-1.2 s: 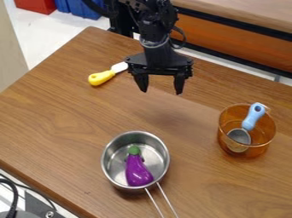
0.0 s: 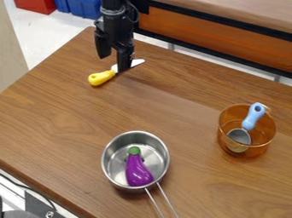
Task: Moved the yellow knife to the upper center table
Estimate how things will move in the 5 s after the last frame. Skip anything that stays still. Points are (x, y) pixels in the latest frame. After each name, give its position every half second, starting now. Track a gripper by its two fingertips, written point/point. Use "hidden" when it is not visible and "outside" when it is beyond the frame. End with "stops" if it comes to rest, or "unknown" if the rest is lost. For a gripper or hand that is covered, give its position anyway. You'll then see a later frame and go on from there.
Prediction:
yellow-handled toy knife: (115, 71) (115, 71) (115, 71) (121, 69) (135, 66) (161, 63) (190, 74) (197, 81) (192, 84) stops
black robot gripper: (103, 58)/(123, 72) (95, 68)/(111, 81) (94, 76)/(107, 88) (103, 75)/(111, 83) (118, 73)/(123, 79) (143, 70)/(147, 75) (172, 79)/(175, 85) (179, 87)/(182, 92) (174, 86)/(179, 97) (160, 71)/(172, 84) (147, 60)/(162, 70)

